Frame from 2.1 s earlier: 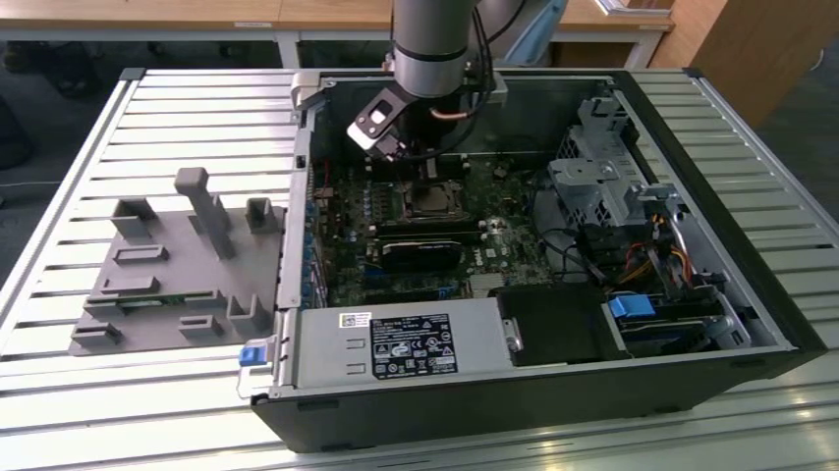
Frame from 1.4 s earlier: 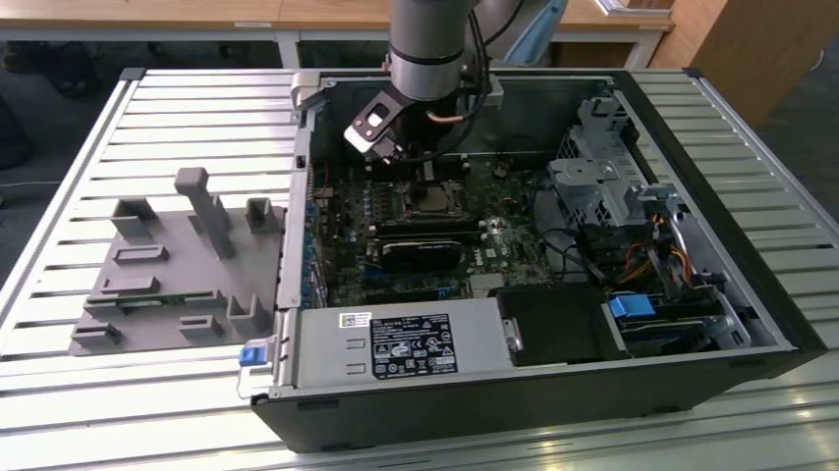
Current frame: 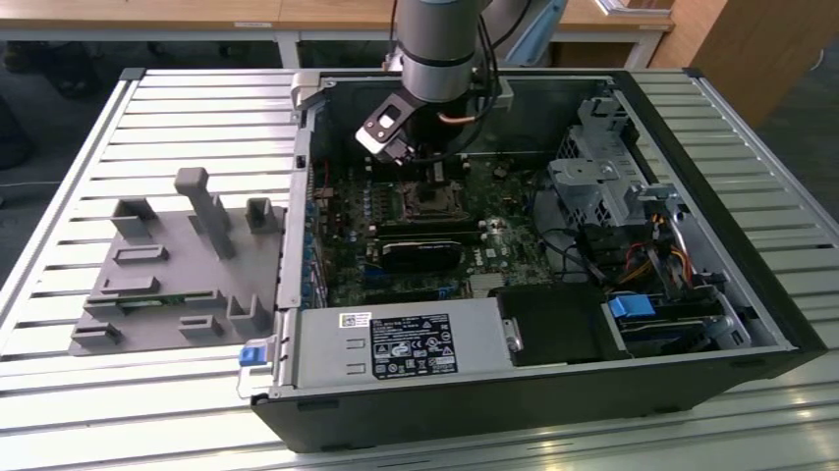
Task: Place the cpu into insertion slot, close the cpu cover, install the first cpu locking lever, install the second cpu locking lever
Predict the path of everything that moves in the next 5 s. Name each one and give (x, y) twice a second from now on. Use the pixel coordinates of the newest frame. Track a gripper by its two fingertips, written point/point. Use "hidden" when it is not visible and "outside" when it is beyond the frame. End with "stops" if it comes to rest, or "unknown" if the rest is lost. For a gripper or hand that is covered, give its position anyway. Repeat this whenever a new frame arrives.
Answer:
gripper: (432, 219)/(432, 219) (432, 216)/(432, 216) (433, 215)/(433, 215) (436, 215)/(436, 215) (438, 215)/(438, 214) (439, 215)/(439, 214) (439, 214)/(439, 214) (439, 214)/(439, 214) (440, 212)/(440, 211) (440, 206)/(440, 206) (441, 196)/(441, 195)

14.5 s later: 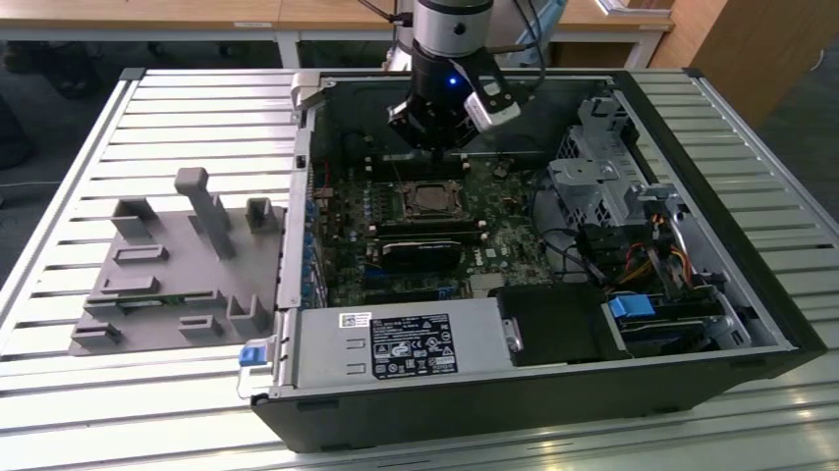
gripper: (437, 191)/(437, 191) (428, 189)/(428, 189) (419, 190)/(419, 190) (409, 191)/(408, 191) (400, 192)/(399, 192) (393, 192)/(392, 192) (388, 193)/(387, 193) (384, 191)/(383, 191) (381, 189)/(380, 189) stops

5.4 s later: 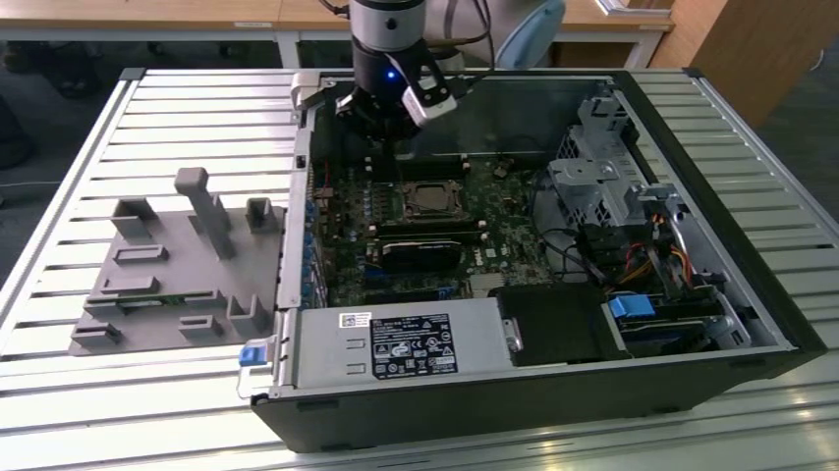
metal cpu locking lever: (399, 169) (416, 172) (424, 173) stops
gripper: (391, 183)/(391, 183) (407, 181)/(406, 181) (420, 180)/(420, 180) (421, 178)/(421, 179) (422, 181)/(421, 181) (423, 184)/(423, 184) (427, 185)/(426, 185) (430, 186)/(430, 186) stops

